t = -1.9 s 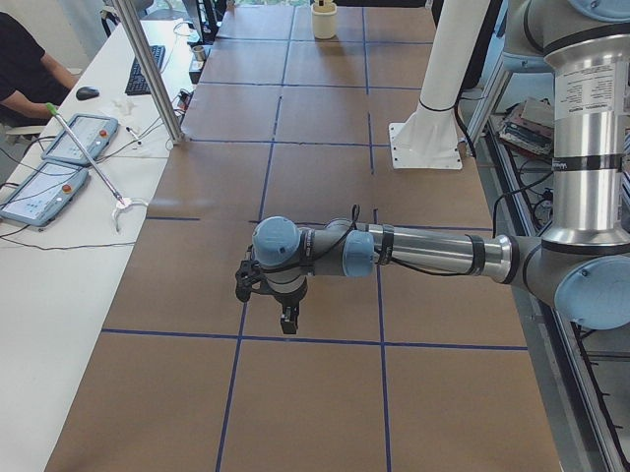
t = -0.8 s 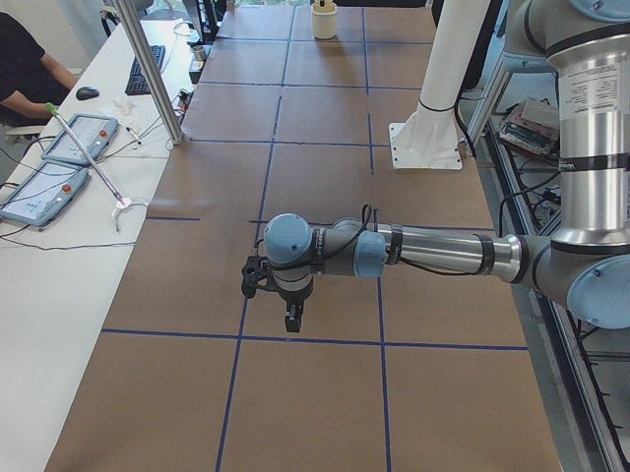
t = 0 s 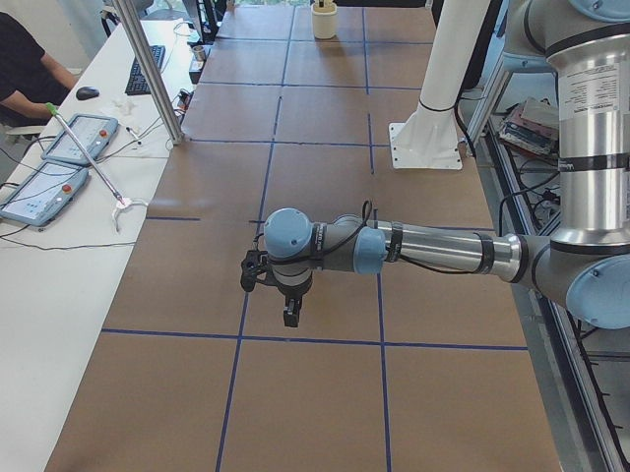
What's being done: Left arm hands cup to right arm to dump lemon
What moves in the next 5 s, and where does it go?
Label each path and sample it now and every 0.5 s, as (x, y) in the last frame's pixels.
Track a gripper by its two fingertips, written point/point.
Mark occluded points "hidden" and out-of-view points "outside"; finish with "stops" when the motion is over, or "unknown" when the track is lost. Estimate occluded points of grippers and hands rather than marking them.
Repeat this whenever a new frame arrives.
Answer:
white mug: hidden hidden hidden hidden (303, 249) (303, 249) (303, 249) (302, 246) (289, 213) (279, 186) (279, 151)
robot's left gripper: (294, 319)/(300, 285) (294, 318)/(300, 283) (294, 313)/(299, 280) (290, 285)/(292, 255) (300, 267)/(300, 241) (306, 257)/(304, 233) (305, 267)/(304, 243) (305, 258)/(304, 250) (297, 224)/(296, 222) (283, 175)/(282, 174) (286, 141)/(285, 140)
robot's right gripper: (322, 11)/(322, 5) (321, 11)/(321, 5) (321, 12)/(321, 5) (320, 14)/(318, 8) (320, 17)/(318, 11) (320, 19)/(318, 13) (321, 20)/(318, 13) (321, 20)/(318, 13) (312, 30)/(310, 24) (302, 47)/(300, 41) (304, 61)/(299, 56)

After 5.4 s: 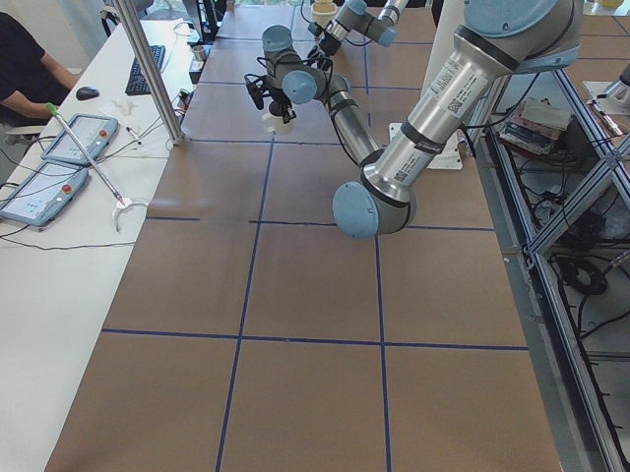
white mug: (280, 121) (290, 113) (300, 105) (309, 99) (313, 98) (318, 97) (321, 96) (322, 96) (323, 96) (324, 95) hidden
robot's left gripper: (287, 125)/(286, 124) (291, 111)/(291, 110) (304, 102)/(304, 102) (318, 97)/(317, 97) (323, 98)/(323, 98) (328, 97)/(328, 96) (330, 96)/(330, 95) (331, 95)/(330, 94) (337, 95)/(325, 85) (326, 93)/(310, 79) (322, 103)/(306, 89)
robot's right gripper: (311, 81)/(304, 72) (327, 101)/(319, 91) (325, 108)/(318, 94) (324, 107)/(318, 93) (324, 110)/(318, 95) (324, 111)/(318, 96) (324, 111)/(318, 97) (323, 113)/(318, 99) (325, 114)/(320, 101) (324, 106)/(319, 93) (321, 82)/(317, 72)

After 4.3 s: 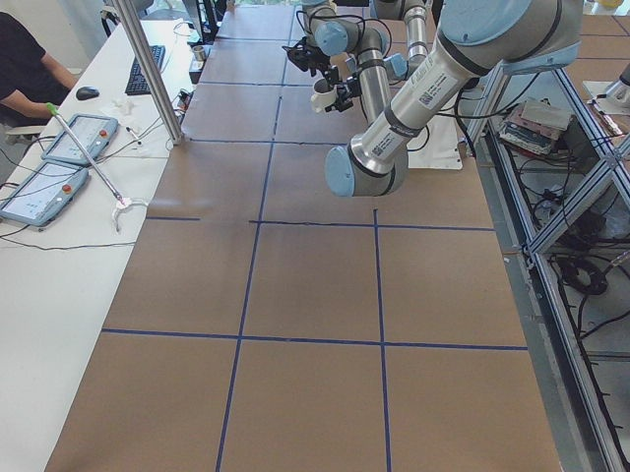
robot's left gripper: (331, 91)/(316, 78) (324, 98)/(308, 84) (321, 108)/(305, 94) (320, 112)/(305, 98) stops
robot's right gripper: (325, 112)/(320, 99) (323, 92)/(319, 82) (320, 65)/(317, 55) (323, 41)/(320, 33) (320, 26)/(319, 24) (323, 11)/(323, 18) (321, 2)/(323, 13) outside/(322, 12) outside/(322, 10) outside/(325, 4) outside

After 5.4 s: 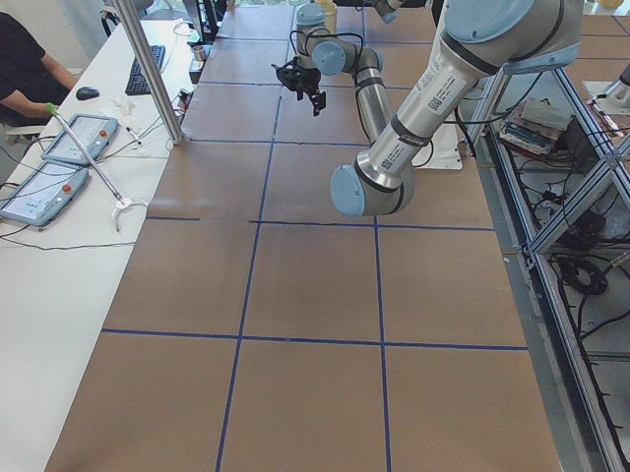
white mug: hidden hidden hidden (297, 3) (290, 15) hidden hidden hidden (316, 104) stops
robot's left gripper: (316, 116)/(301, 102) (315, 117)/(301, 102) (316, 115)/(301, 100) (316, 113)/(302, 98) (316, 112)/(302, 97) (316, 109)/(302, 94) (317, 105)/(304, 88) (318, 102)/(304, 87) (317, 106)/(305, 93) (324, 106)/(312, 93) (327, 106)/(317, 95)
robot's right gripper: outside outside outside/(318, 16) (300, 6)/(305, 21) (290, 21)/(294, 30) (294, 72)/(295, 71) (311, 110)/(309, 102) (316, 123)/(313, 110) (316, 119)/(314, 106) stops

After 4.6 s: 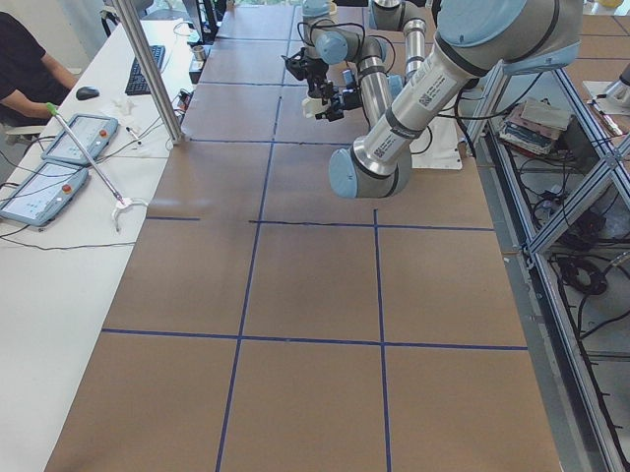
white mug: (316, 104) (316, 104) (316, 104) (316, 104) (317, 103) (316, 107) (314, 116) (312, 149) (311, 196) (310, 239) (308, 251)
robot's left gripper: (325, 105)/(312, 93) (327, 106)/(317, 95) (327, 106)/(321, 99) (325, 103)/(324, 103) (325, 103)/(324, 102) (328, 96)/(327, 96) (325, 107)/(324, 106) (317, 147)/(316, 147) (311, 204)/(311, 204) (312, 242)/(312, 241) (314, 256)/(314, 255)
robot's right gripper: (315, 118)/(314, 105) (315, 118)/(314, 105) (315, 118)/(314, 105) (315, 118)/(314, 105) (319, 121)/(317, 106) (323, 129)/(320, 113) (316, 126)/(313, 113) (299, 109)/(297, 99) (291, 94)/(289, 84) (288, 64)/(287, 54) (290, 57)/(290, 48)

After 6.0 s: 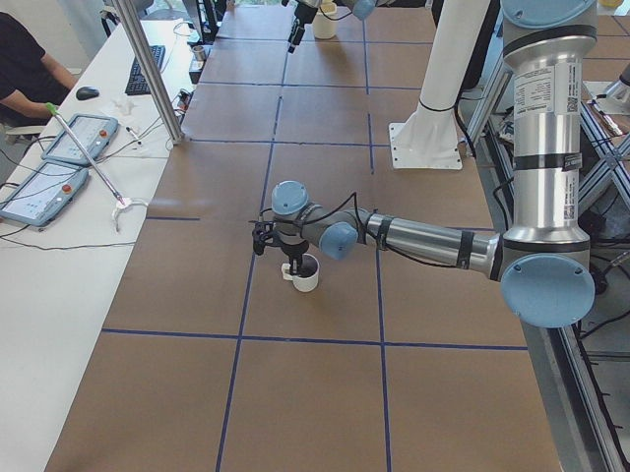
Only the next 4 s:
robot's left gripper: (297, 272)/(298, 264) (287, 270)/(288, 242) (270, 287)/(276, 256) (271, 327)/(281, 293) (277, 343)/(287, 307) (283, 344)/(289, 307) (289, 343)/(294, 306) (289, 339)/(296, 304) (286, 326)/(295, 292)
robot's right gripper: (291, 55)/(291, 46) (292, 43)/(293, 34) (298, 15)/(298, 5) (316, 7)/outside (332, 5)/outside (340, 7)/outside stops

